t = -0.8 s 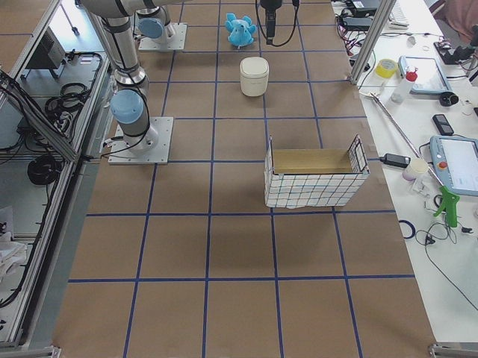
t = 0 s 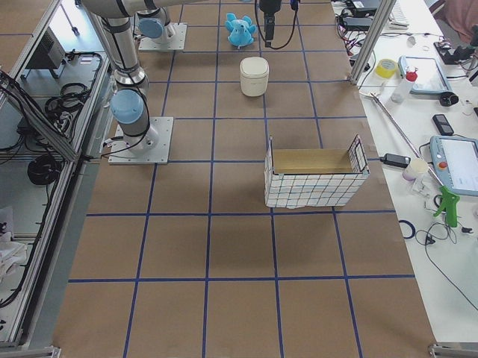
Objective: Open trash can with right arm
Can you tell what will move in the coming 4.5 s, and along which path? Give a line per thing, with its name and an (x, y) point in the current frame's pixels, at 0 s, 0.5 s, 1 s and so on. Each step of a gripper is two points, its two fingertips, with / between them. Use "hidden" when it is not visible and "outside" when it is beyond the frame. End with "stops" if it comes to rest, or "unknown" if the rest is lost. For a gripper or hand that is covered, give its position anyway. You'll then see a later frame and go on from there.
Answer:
black gripper: (268, 47)/(268, 46) (264, 52)/(264, 51) (259, 58)/(259, 56) (256, 67)/(256, 65) (256, 68)/(256, 67) (257, 57)/(257, 56) (260, 44)/(260, 43) (263, 46)/(263, 44) (267, 49)/(267, 48) (270, 51)/(270, 50)

